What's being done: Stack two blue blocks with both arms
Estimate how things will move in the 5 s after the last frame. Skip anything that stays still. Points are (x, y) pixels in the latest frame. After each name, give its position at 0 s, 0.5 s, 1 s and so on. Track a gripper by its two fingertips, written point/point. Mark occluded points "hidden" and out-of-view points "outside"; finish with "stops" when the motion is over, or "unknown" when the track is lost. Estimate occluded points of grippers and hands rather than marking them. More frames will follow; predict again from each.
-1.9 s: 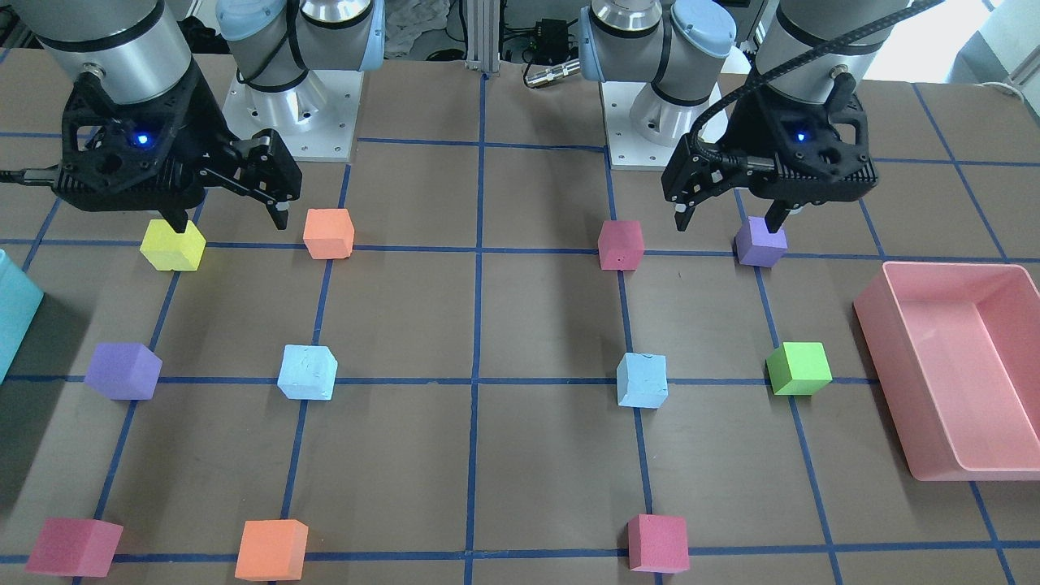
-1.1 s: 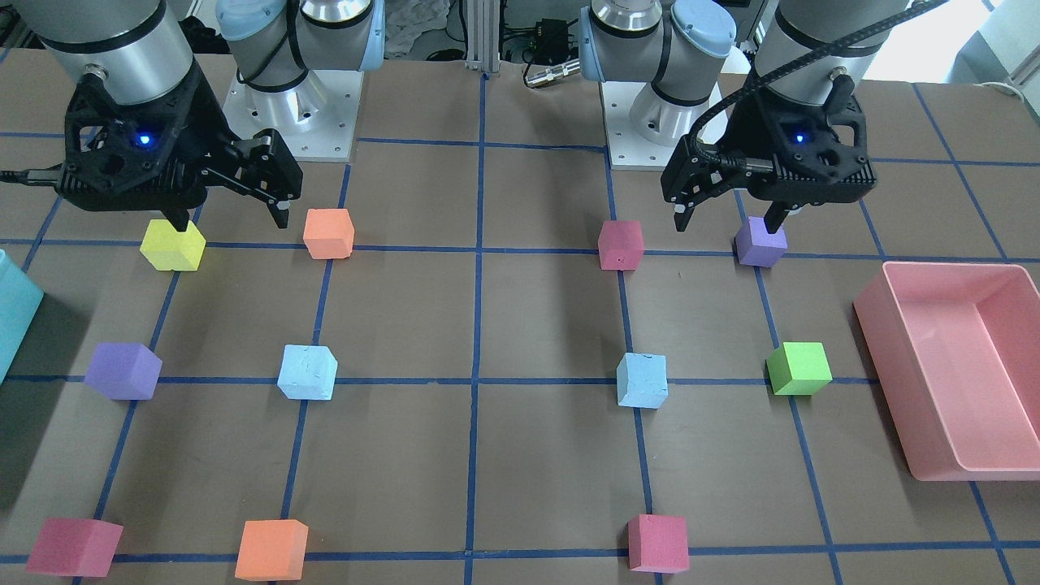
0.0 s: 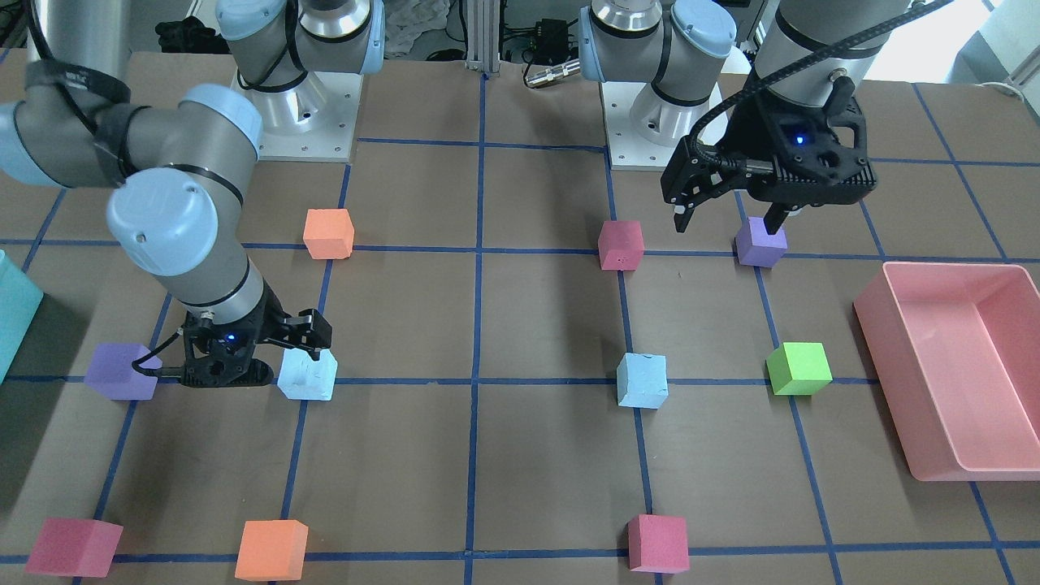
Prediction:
light blue block: (307, 372) (327, 379) (350, 387) (430, 433) (477, 463) (471, 467) (466, 470) (466, 470) (466, 470) (466, 470) hidden
light blue block: (642, 380) (642, 380) (642, 380) (642, 380) (642, 380) (642, 380) (642, 380) (642, 380) (642, 380) (642, 380) (596, 406)
robot's left gripper: (763, 228)/(681, 227) (762, 228)/(681, 227) (762, 227)/(681, 226) (761, 227)/(680, 226) (761, 227)/(680, 227) (762, 228)/(681, 227) (760, 250)/(681, 249) (730, 335)/(660, 335) (693, 370)/(632, 370) (673, 378)/(621, 378) (646, 384)/(612, 385)
robot's right gripper: (320, 355)/(254, 358) (335, 365)/(282, 368) (365, 377)/(332, 380) (469, 425)/(435, 428) (495, 456)/(461, 460) (499, 454)/(437, 461) (474, 378)/(399, 385) (361, 233)/(278, 232) (325, 190)/(245, 185) (326, 203)/(248, 199) (328, 203)/(250, 200)

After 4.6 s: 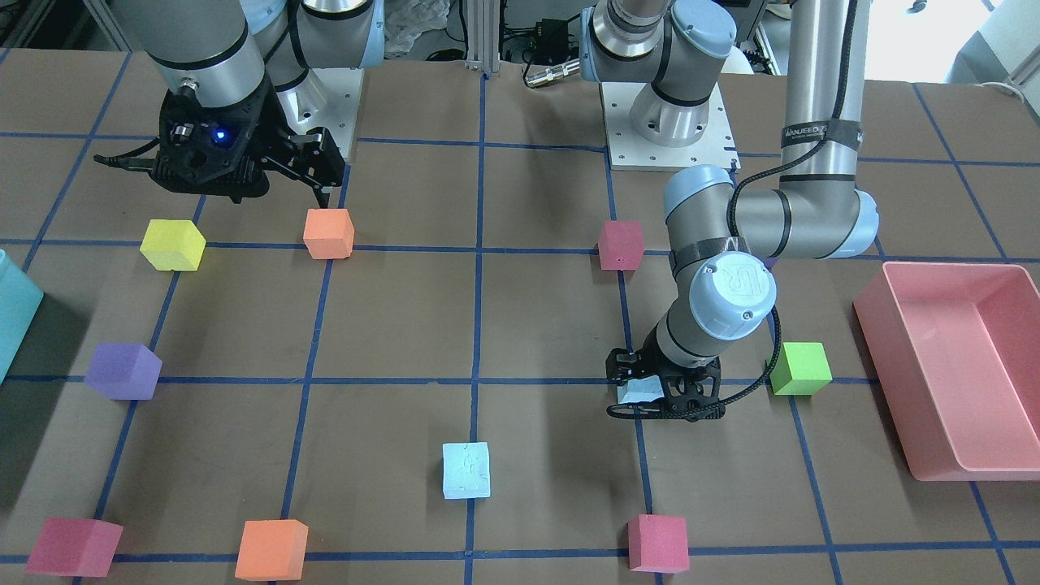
light blue block: (642, 380) (585, 412) (528, 444) (472, 476) (467, 472) (467, 466) stops
robot's left gripper: (669, 378)/(621, 379) (641, 390)/(607, 390) (591, 434)/(551, 435) (501, 476)/(459, 478) (489, 468)/(448, 470) (492, 460)/(451, 462) (490, 461)/(449, 464) (509, 453)/(437, 457) (628, 416)/(547, 410) (718, 271)/(631, 262) (750, 217)/(669, 212)

